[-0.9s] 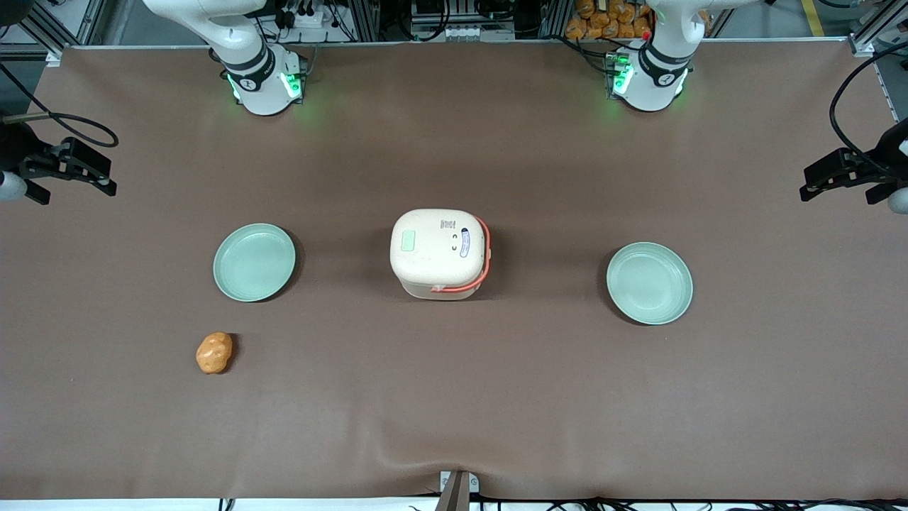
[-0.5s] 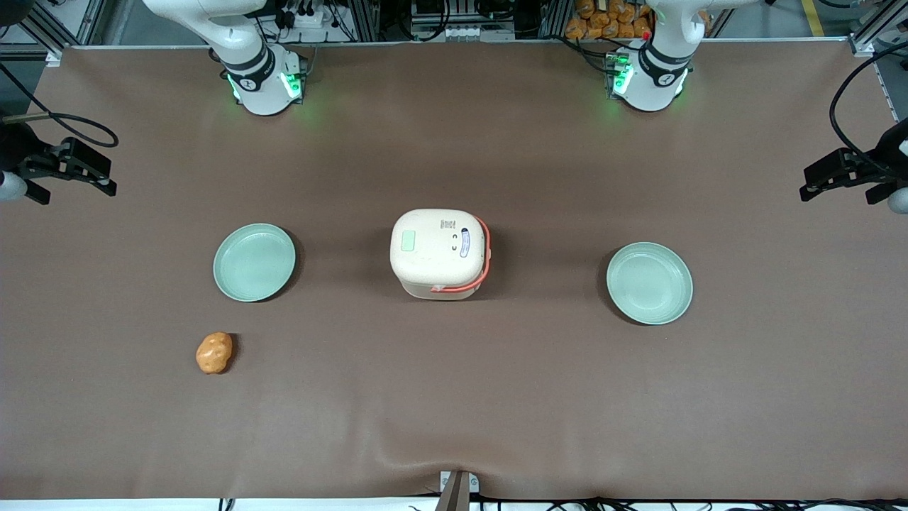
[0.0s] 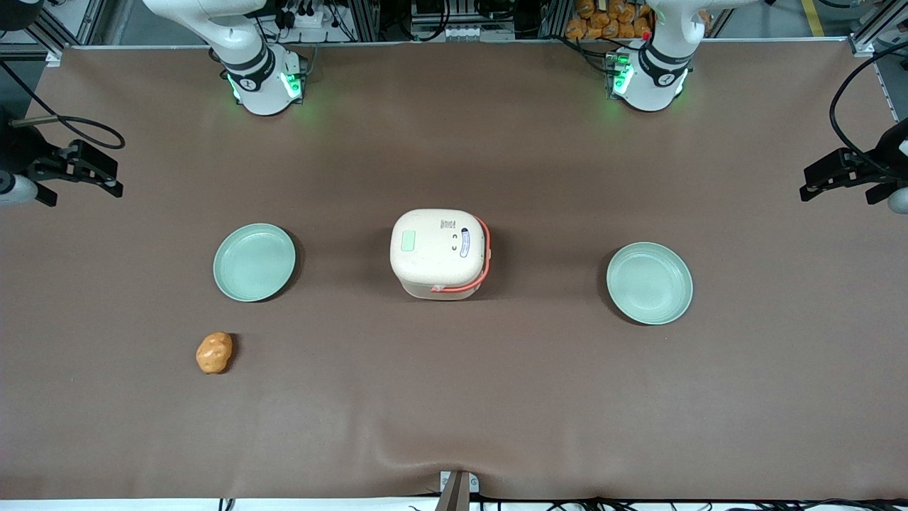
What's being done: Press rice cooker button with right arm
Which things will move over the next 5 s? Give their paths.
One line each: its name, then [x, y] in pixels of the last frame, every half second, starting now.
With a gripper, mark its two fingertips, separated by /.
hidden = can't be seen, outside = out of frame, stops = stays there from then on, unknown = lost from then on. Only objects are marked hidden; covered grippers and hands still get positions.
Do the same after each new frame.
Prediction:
white rice cooker lid: [437, 246] [437, 246] [437, 246] [437, 246] [437, 246] [437, 246] [437, 246] [437, 246] [460, 235] [475, 229] [475, 229]
gripper: [60, 201]/[121, 193] [136, 211]/[193, 200] [238, 219]/[291, 210] [321, 234]/[350, 228] [384, 237]/[385, 237] [403, 242]/[403, 242] [408, 242]/[408, 242] [408, 243]/[409, 243] [366, 219]/[369, 219] [231, 207]/[266, 201] [89, 185]/[151, 170]

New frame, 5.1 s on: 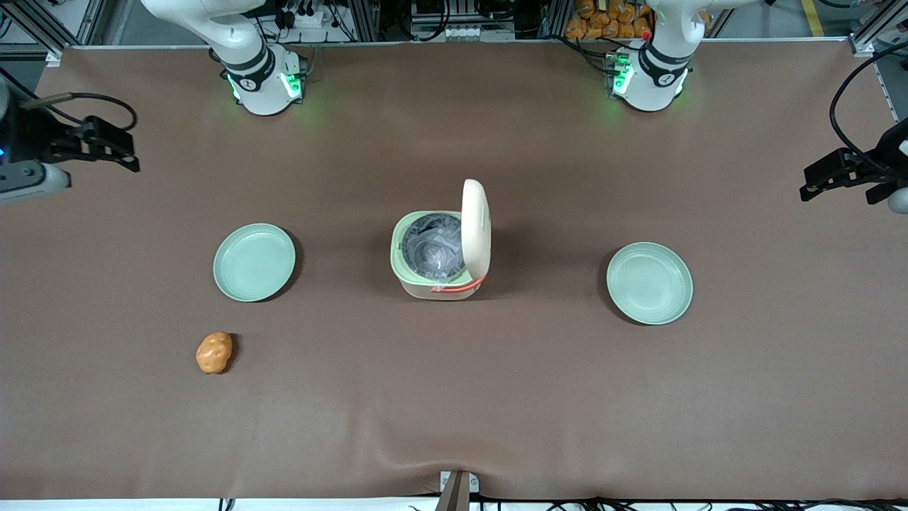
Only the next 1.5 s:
gripper: [77, 182]/[140, 167] [71, 185]/[128, 175] [58, 174]/[117, 165] [55, 172]/[115, 165]

